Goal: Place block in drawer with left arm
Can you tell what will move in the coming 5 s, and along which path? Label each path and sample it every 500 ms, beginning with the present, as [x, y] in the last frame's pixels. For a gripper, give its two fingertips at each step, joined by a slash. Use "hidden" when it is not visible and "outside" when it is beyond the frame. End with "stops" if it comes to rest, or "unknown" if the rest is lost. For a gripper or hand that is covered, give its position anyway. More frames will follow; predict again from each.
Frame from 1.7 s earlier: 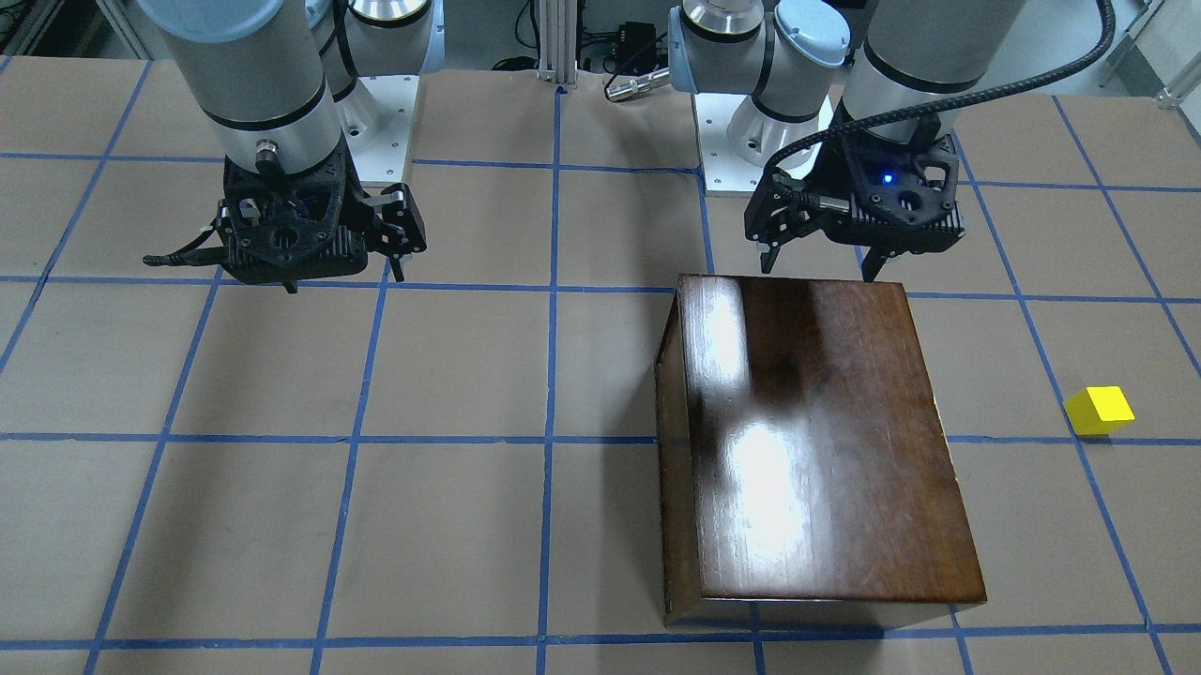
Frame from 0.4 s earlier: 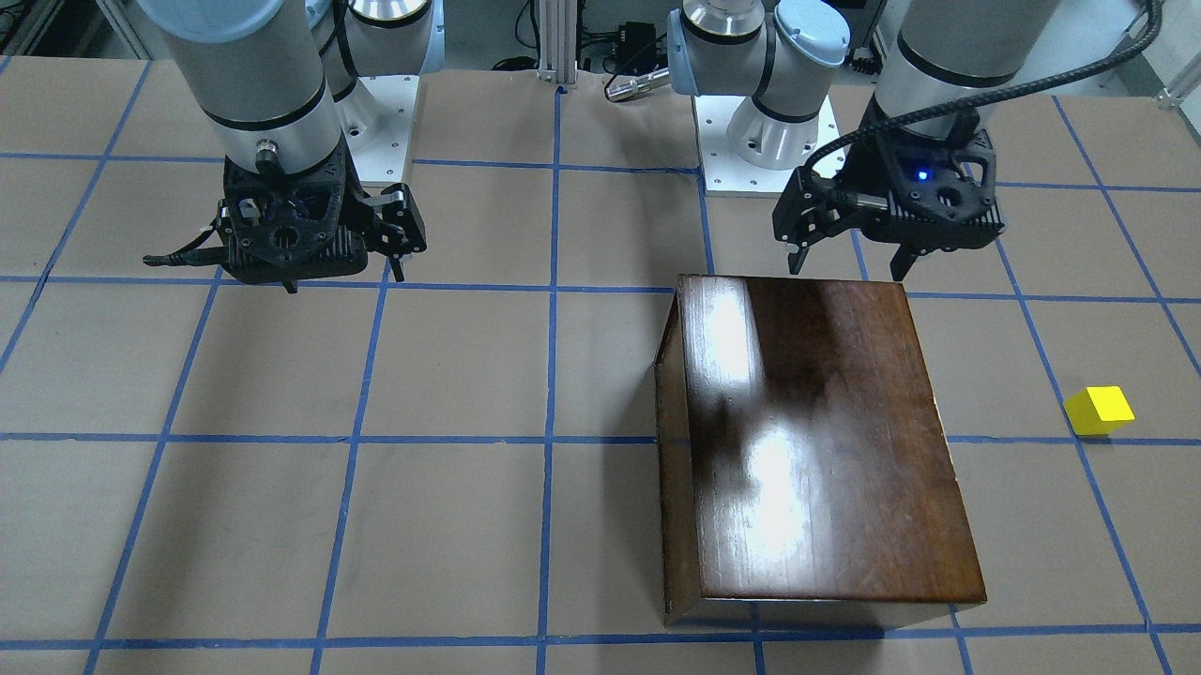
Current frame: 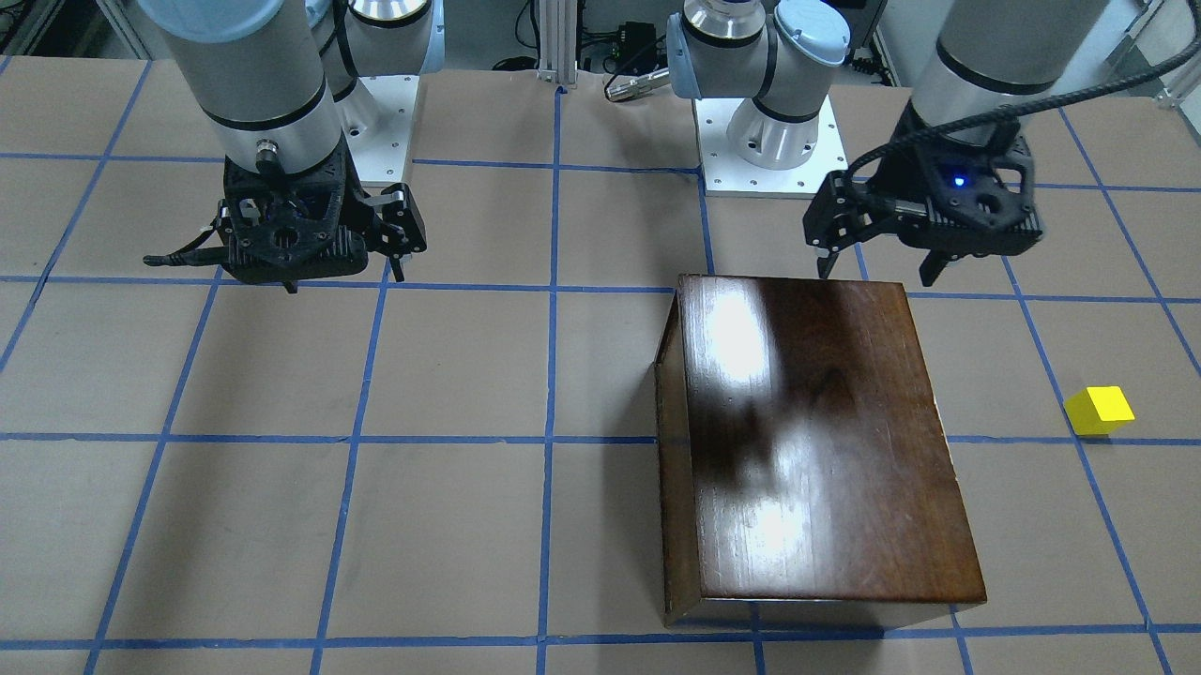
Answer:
robot's left gripper: [973, 290]/[880, 282] [1109, 295]/[1021, 290] [1152, 323]/[1074, 321] [1107, 395]/[1040, 388] [1046, 438]/[992, 424] [1006, 457]/[958, 439] [979, 468]/[933, 448] [969, 475]/[923, 455] [964, 477]/[919, 459] [960, 479]/[916, 461] [978, 473]/[934, 458]

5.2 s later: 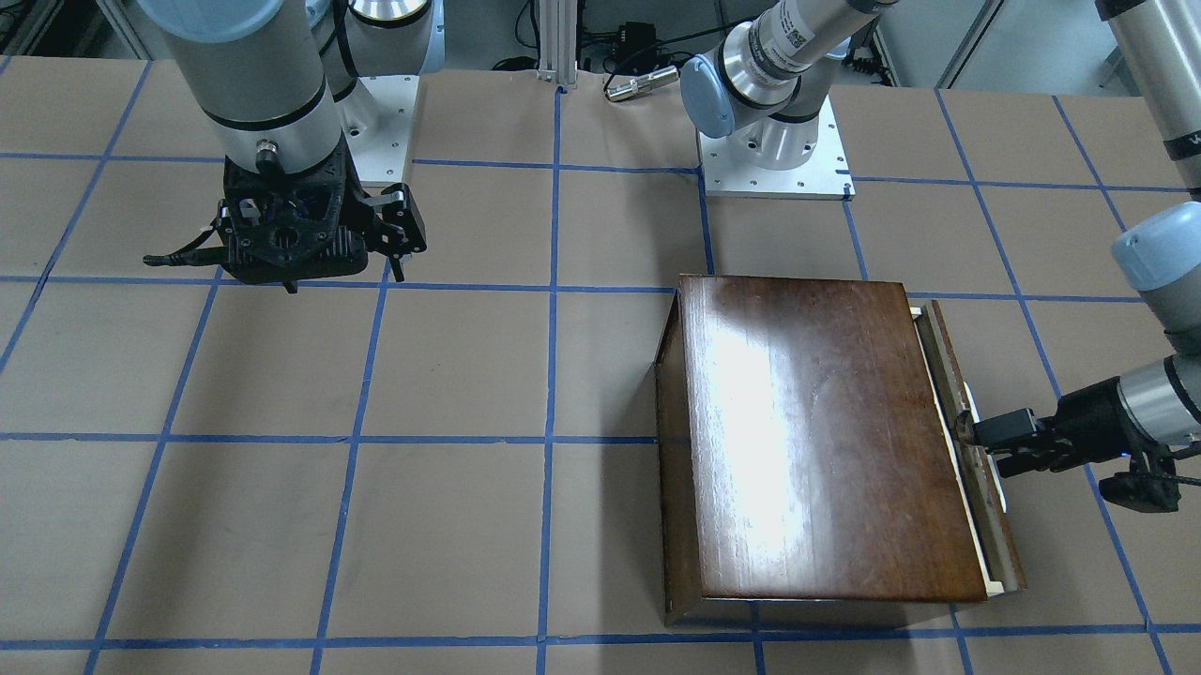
wooden drawer with pale interior: [856, 452] [883, 451] [911, 450] [928, 450] stops
robot's left gripper: [992, 469]/[949, 456] [1028, 455]/[987, 446] [1054, 447]/[1012, 440] [1075, 438]/[1031, 431] [1110, 390]/[1060, 381] [1121, 283]/[1060, 274] [1074, 259]/[1005, 261] [963, 272]/[881, 279] [898, 289]/[808, 298] stops

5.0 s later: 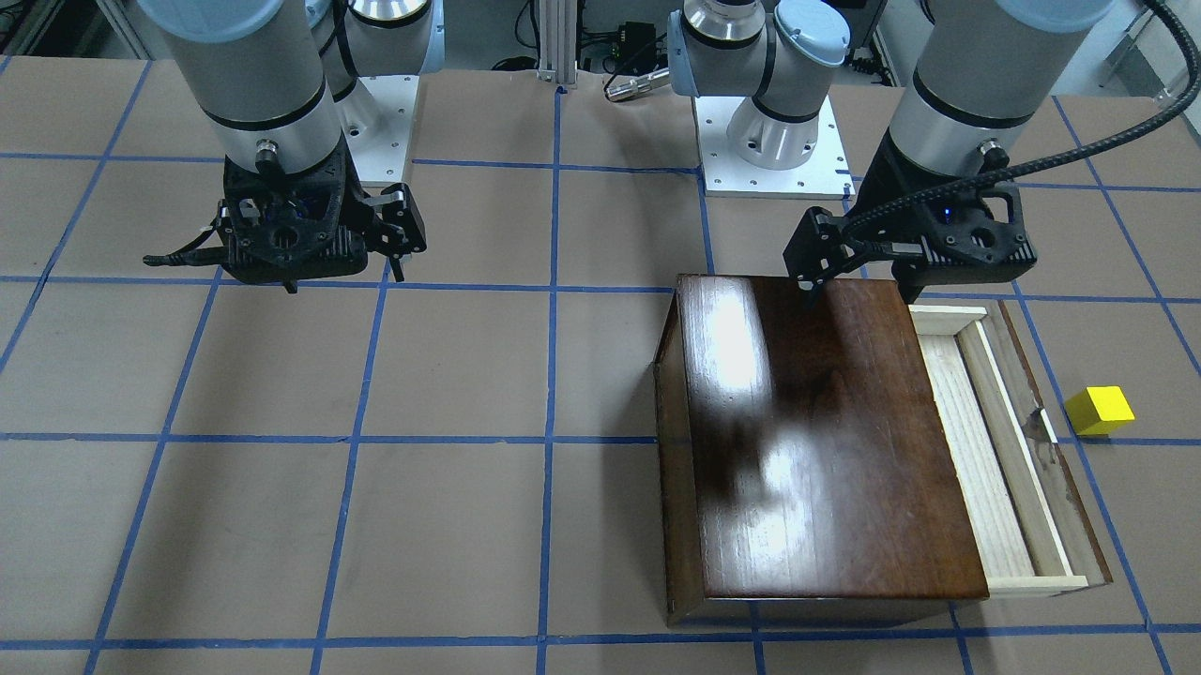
yellow block: [1100, 409] [1100, 409] [1100, 409] [1100, 409] [1100, 409] [1100, 409] [1098, 409] [1097, 409] [1101, 407] [1111, 402] [1144, 379]
robot's left gripper: [903, 297]/[812, 301] [1030, 314]/[938, 311] [1157, 313]/[1067, 290] [1183, 318]/[1106, 274] [1176, 357]/[1117, 302] [1155, 402]/[1115, 344] [1132, 425]/[1101, 367] [1114, 432]/[1087, 376] [1103, 432]/[1081, 384] [1117, 424]/[1100, 391] [1160, 396]/[1138, 362]

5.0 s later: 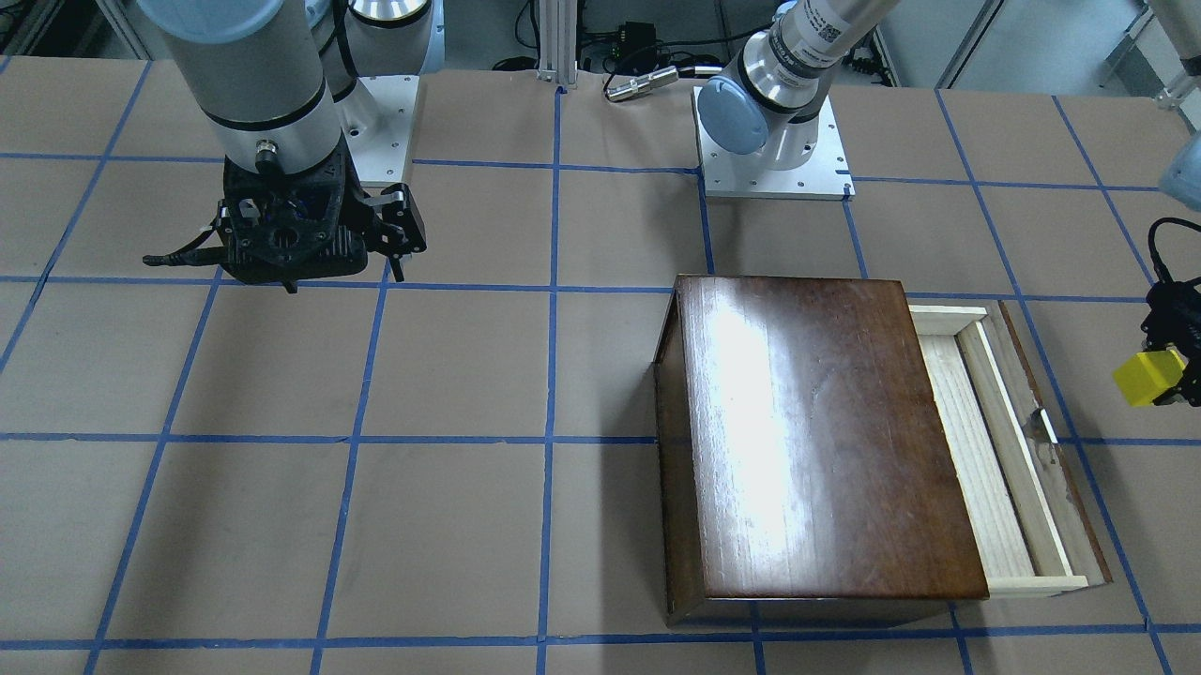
yellow block: [1147, 377] [1097, 381] [1047, 386] [1001, 391] [978, 402] [964, 409] stops
robot's left gripper: [1161, 394]/[1138, 360] [1146, 382]/[1116, 346] [1080, 399]/[1051, 360] [1007, 418]/[985, 378] [969, 430]/[952, 390] [988, 431]/[959, 366] [1017, 358]/[971, 289] [1005, 309]/[924, 258] [940, 287]/[845, 261] [859, 264]/[766, 260] [827, 265]/[736, 264]

